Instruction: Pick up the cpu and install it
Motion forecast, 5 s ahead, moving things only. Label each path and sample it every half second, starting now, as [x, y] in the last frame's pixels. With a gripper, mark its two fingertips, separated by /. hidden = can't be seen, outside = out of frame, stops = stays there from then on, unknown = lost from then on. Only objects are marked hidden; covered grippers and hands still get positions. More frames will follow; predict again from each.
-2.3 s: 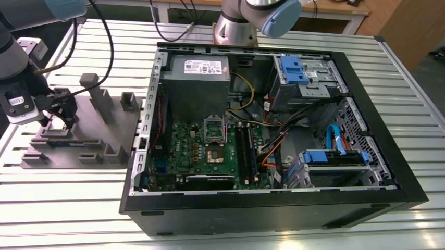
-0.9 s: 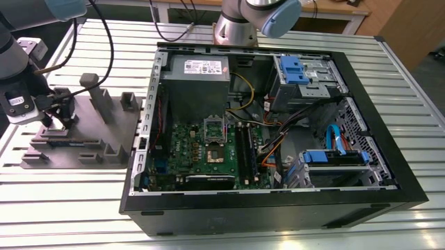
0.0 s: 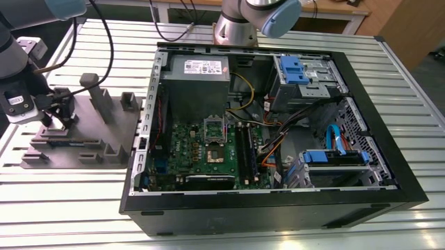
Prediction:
square silver CPU chip: [57, 124] [56, 123] [54, 121] [53, 120] [53, 120] [52, 120] [52, 119] stops

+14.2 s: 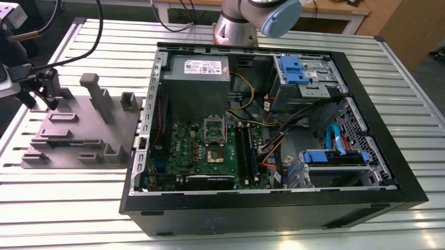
square silver CPU chip: [40, 106] [40, 105] [40, 105] [39, 104] [39, 104] [38, 104] [38, 103] [38, 102] [36, 101] [35, 99] [32, 97]
gripper: [58, 113]/[40, 112] [58, 112]/[40, 112] [57, 111]/[39, 111] [57, 111]/[39, 111] [57, 111]/[38, 111] [56, 110]/[38, 110] [56, 110]/[38, 110] [56, 110]/[37, 109] [54, 108]/[36, 108] [53, 107]/[34, 106] [51, 104]/[32, 104]

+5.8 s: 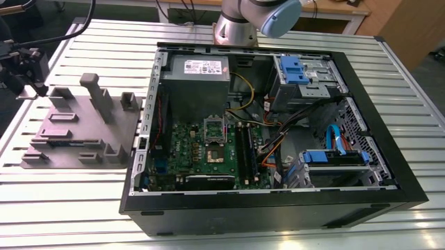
square silver CPU chip: [29, 92] [28, 92] [27, 91] [27, 91] [26, 90] [26, 90] [25, 89] [25, 88] [24, 87] stops
gripper: [48, 100]/[29, 100] [47, 99]/[27, 99] [47, 99]/[27, 99] [46, 98]/[26, 98] [45, 97]/[26, 97] [45, 97]/[26, 97] [45, 97]/[25, 96] [44, 96]/[25, 96] [44, 95]/[24, 95] stops

